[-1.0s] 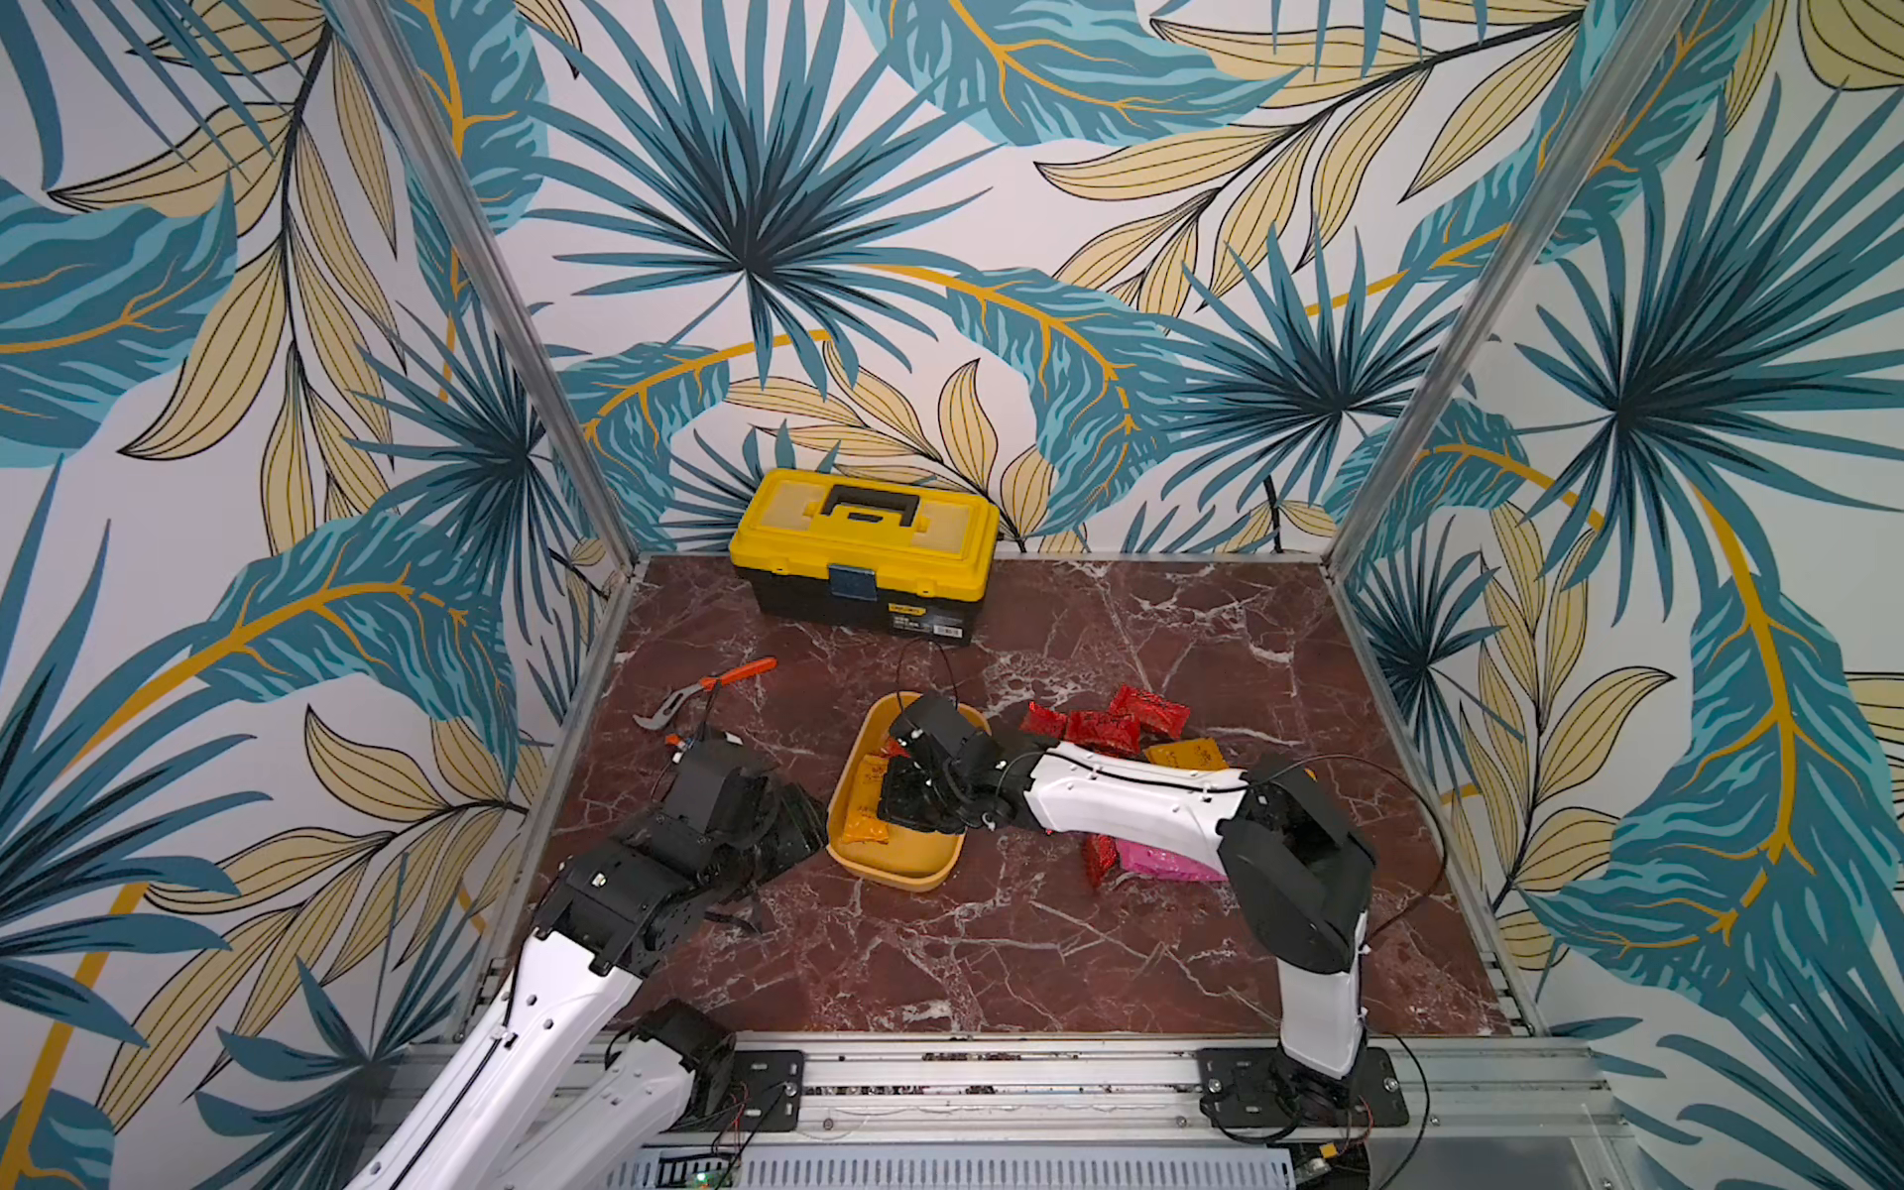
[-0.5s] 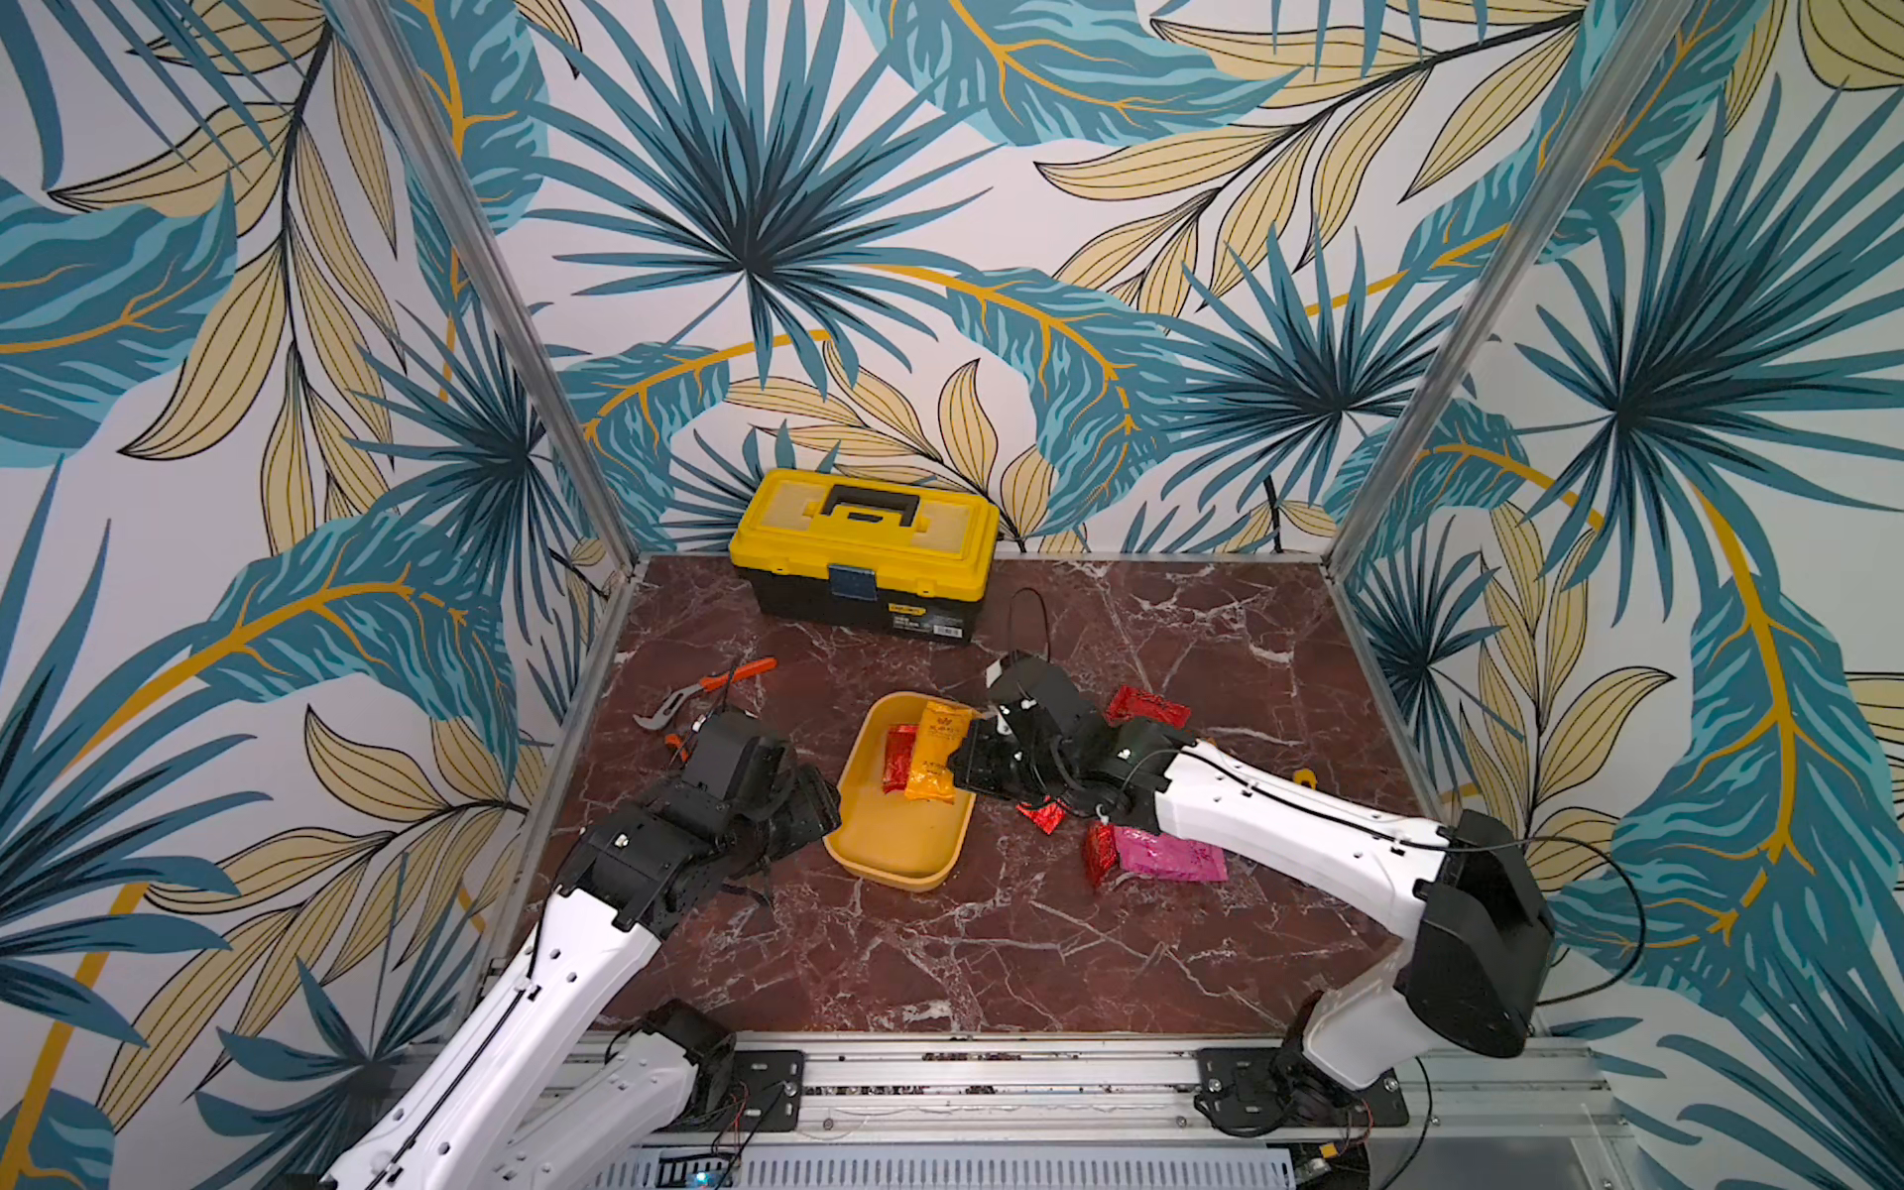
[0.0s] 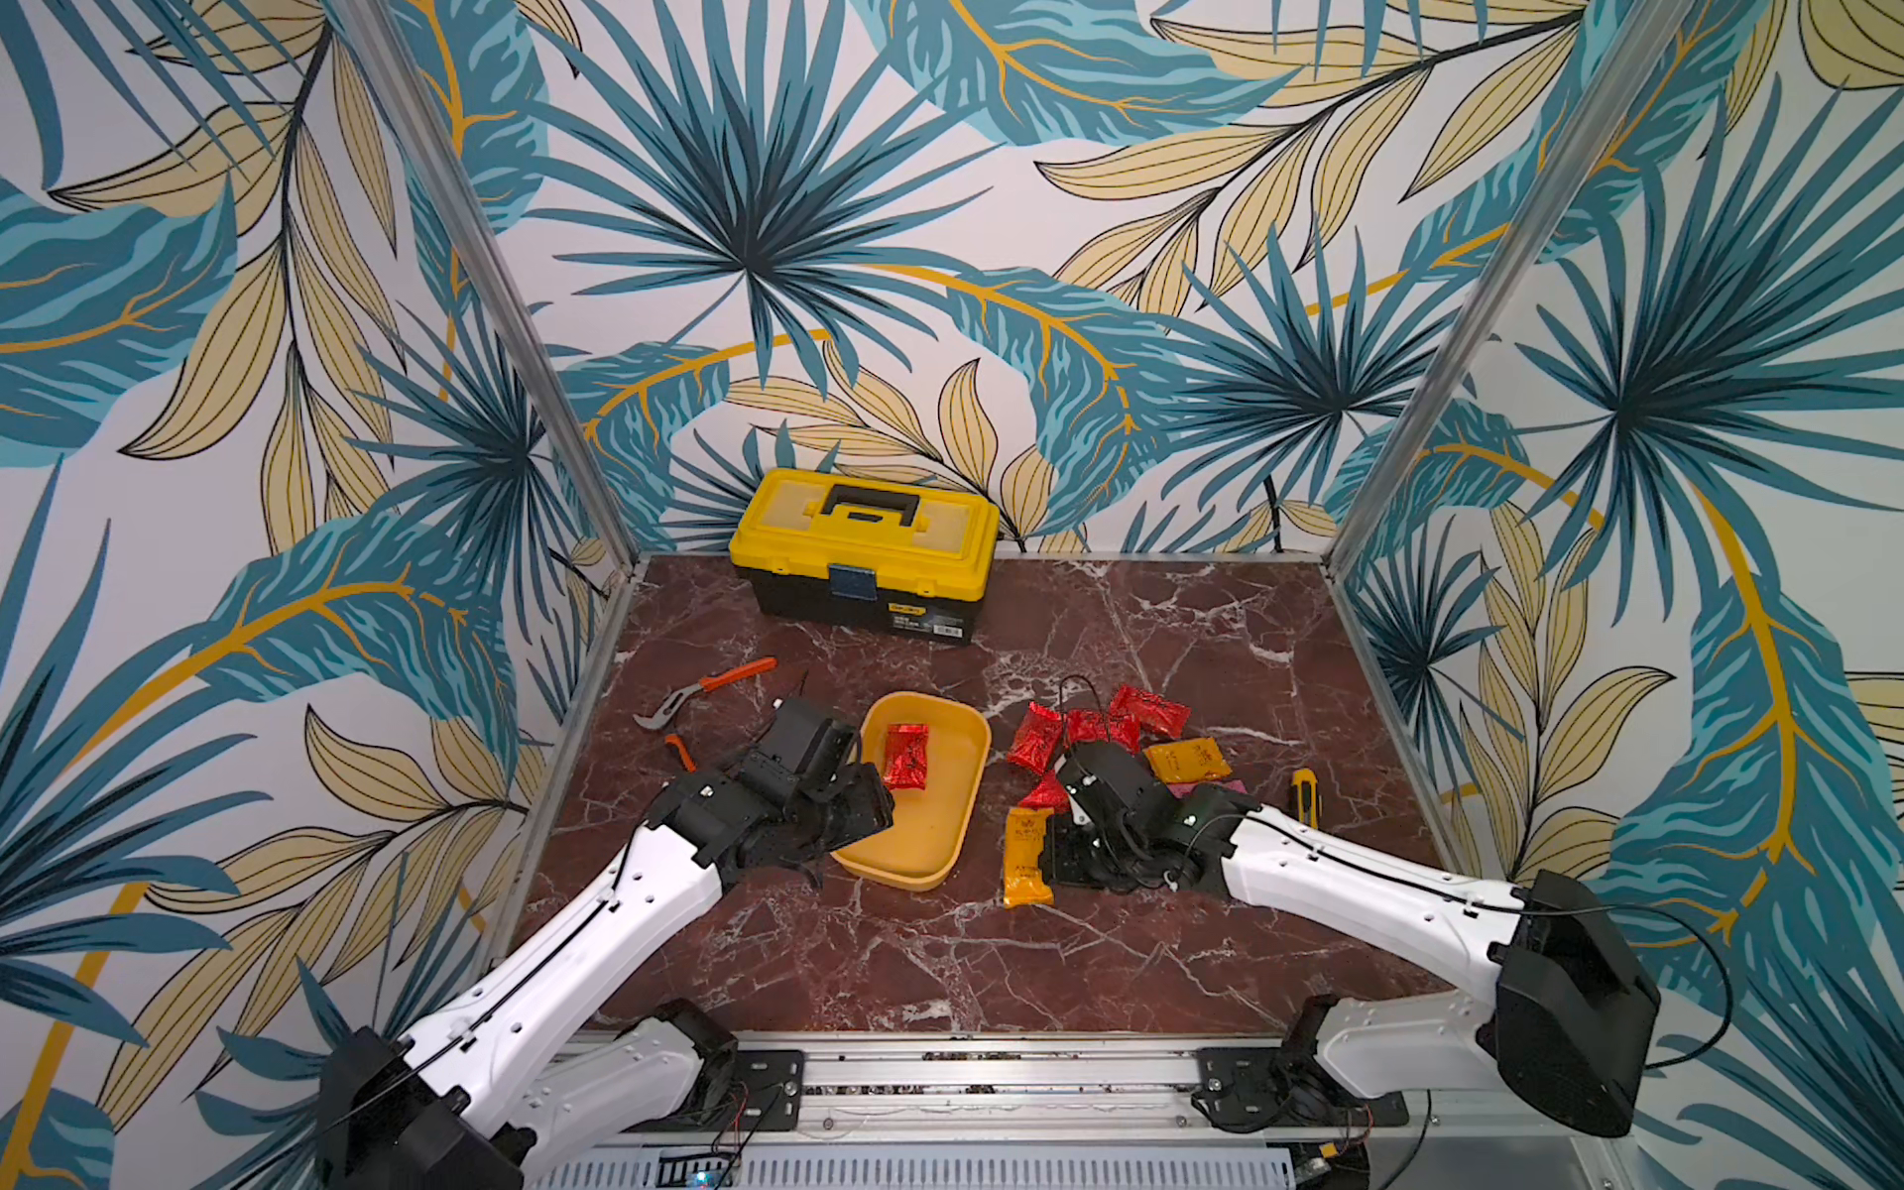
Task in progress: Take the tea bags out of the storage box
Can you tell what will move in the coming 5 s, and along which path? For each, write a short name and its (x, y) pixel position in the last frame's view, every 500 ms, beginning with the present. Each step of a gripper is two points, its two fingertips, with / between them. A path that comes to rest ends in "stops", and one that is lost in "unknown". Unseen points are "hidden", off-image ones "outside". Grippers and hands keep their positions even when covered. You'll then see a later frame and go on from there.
orange tea bag: (1026, 854) (1050, 890) stops
robot's left gripper: (846, 824)/(894, 803) (875, 823)/(923, 809) (857, 797)/(906, 780) (810, 805)/(858, 778) (794, 828)/(842, 799) (788, 844)/(836, 813) (791, 849)/(839, 818) (792, 850)/(840, 819) (790, 854)/(839, 823) (787, 859)/(837, 828) (791, 843)/(842, 812)
robot's right gripper: (1042, 865)/(1044, 865) (1061, 894)/(1065, 894) (1051, 857)/(1080, 857) (959, 760)/(985, 761) (912, 750)/(936, 753) (918, 745)/(944, 749) (909, 745)/(934, 749) (902, 747)/(923, 752) (904, 748)/(906, 748) (906, 753)/(907, 753) (928, 731)/(930, 731)

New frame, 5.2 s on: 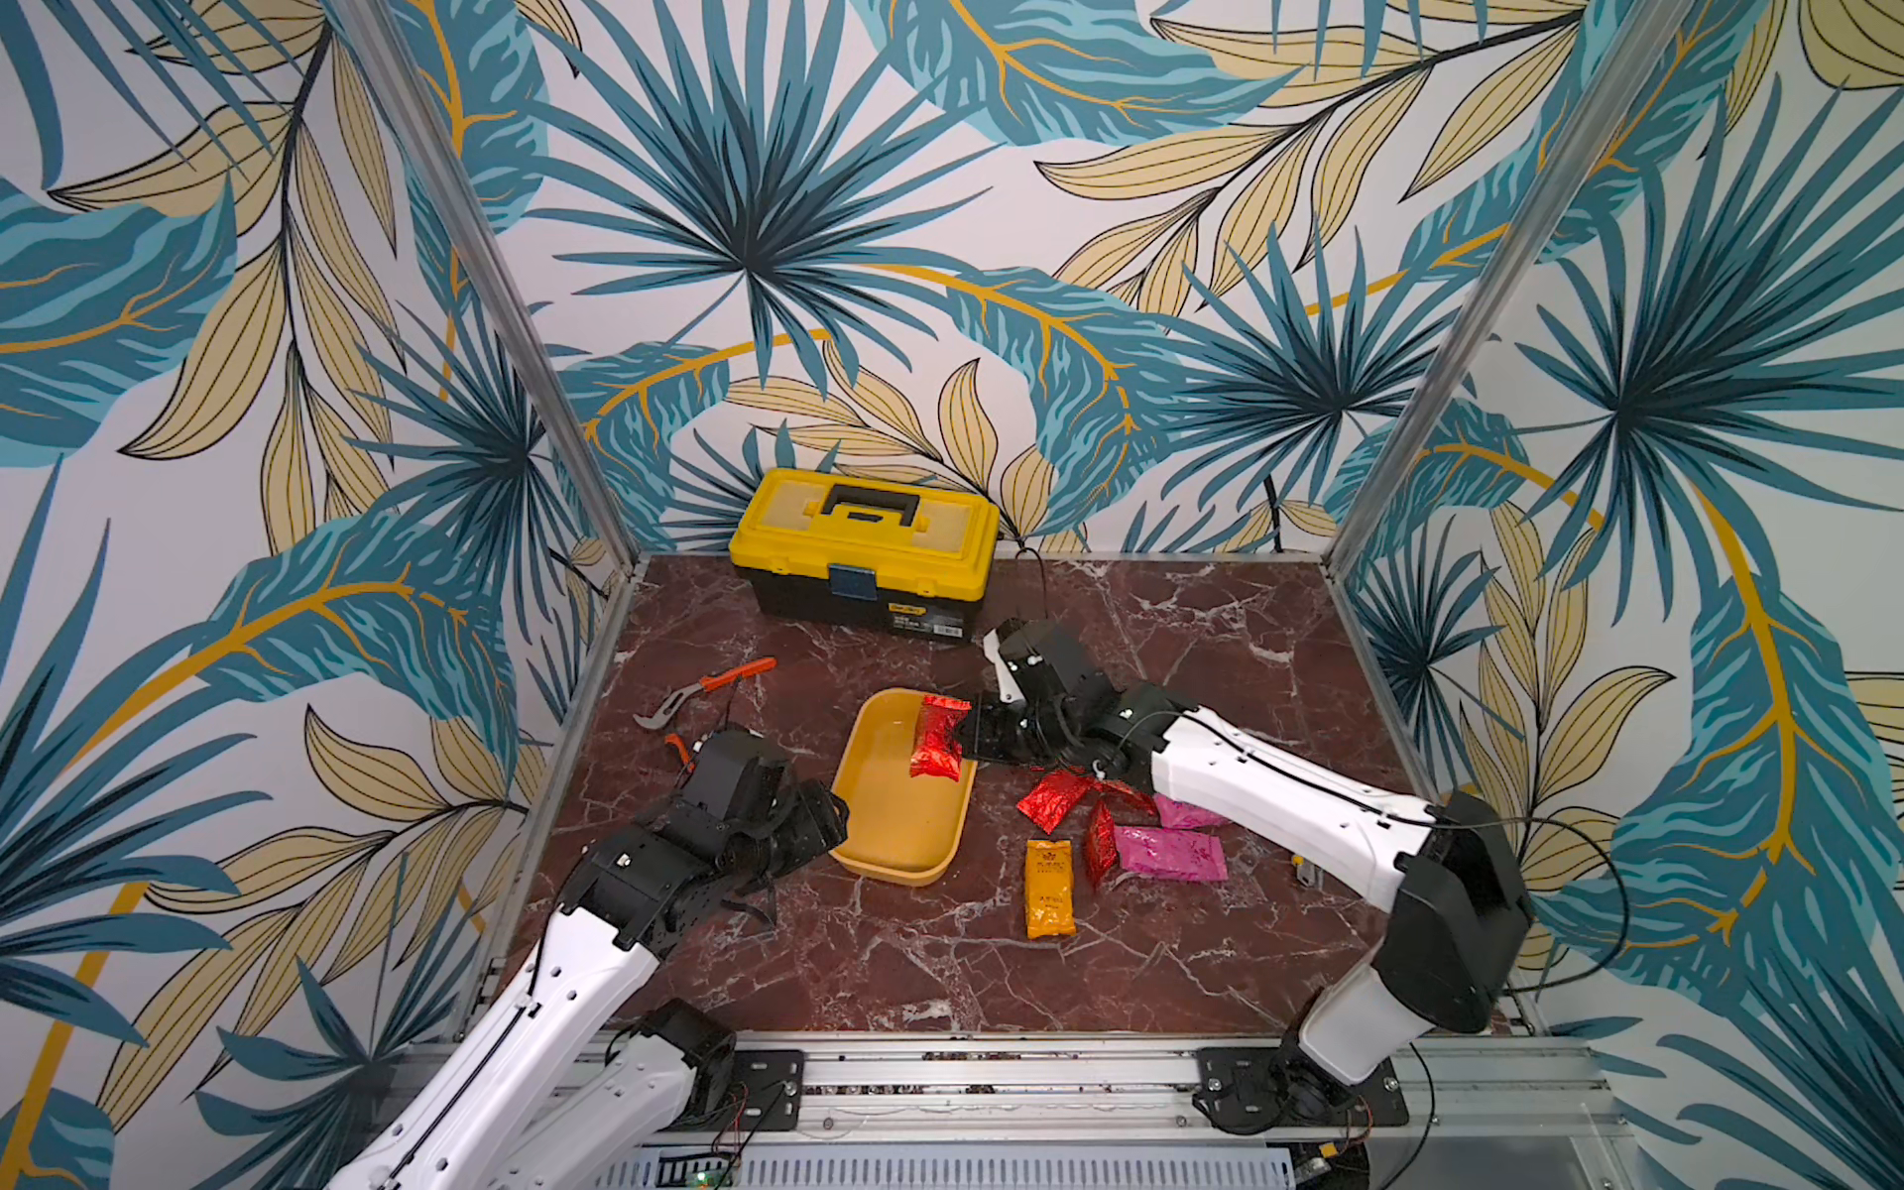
red tea bag: (940, 738) (997, 787) (1033, 841) (1031, 837) (1022, 824) stops
robot's left gripper: (795, 839)/(845, 809) (840, 825)/(889, 800) (852, 821)/(902, 798) (849, 820)/(899, 796) (816, 808)/(888, 771) (745, 690)/(829, 660) (682, 714)/(771, 697) (672, 739)/(753, 722) (679, 721)/(757, 708) stops
robot's right gripper: (958, 733)/(959, 734) (1055, 817)/(1056, 817) (1052, 842)/(1053, 842) (1032, 816)/(1033, 816) (1019, 802)/(1062, 800) (1124, 688)/(1199, 690) (1174, 682)/(1263, 678) (1227, 730)/(1307, 743) (1206, 702)/(1283, 713) stops

